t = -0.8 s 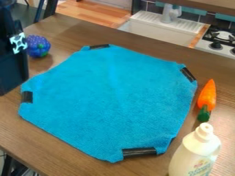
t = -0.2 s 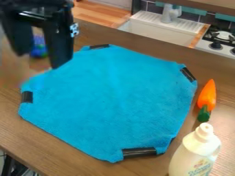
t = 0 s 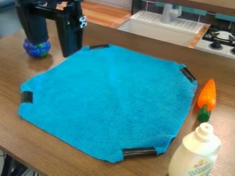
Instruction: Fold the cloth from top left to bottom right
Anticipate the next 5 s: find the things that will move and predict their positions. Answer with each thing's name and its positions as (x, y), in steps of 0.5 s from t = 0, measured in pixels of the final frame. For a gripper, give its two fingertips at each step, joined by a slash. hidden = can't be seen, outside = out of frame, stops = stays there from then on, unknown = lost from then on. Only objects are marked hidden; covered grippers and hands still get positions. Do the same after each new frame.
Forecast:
blue cloth with black taped corners: (109, 101) (109, 101) (109, 101) (109, 101) (109, 101) (109, 101) (109, 101) (109, 101) (109, 101) (109, 100) (106, 93)
black robot gripper: (39, 43)/(72, 54) (64, 28)/(88, 39) (82, 20)/(99, 31) (89, 22)/(103, 33) (95, 24)/(106, 36) (95, 29)/(105, 41) (94, 34)/(103, 46) (93, 37)/(102, 49) (94, 43)/(100, 51) (95, 47)/(99, 50) (88, 31)/(91, 34)

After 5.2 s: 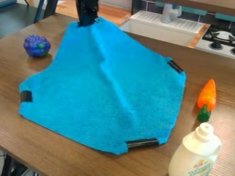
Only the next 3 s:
blue cloth with black taped corners: (104, 90) (105, 98) (106, 104) (107, 107) (107, 111) stops
black robot gripper: (84, 24)/(88, 26) (99, 54)/(103, 57) (111, 73)/(115, 76) (120, 88)/(124, 92) (127, 107)/(132, 112) (128, 114)/(132, 119) (128, 118)/(132, 124)

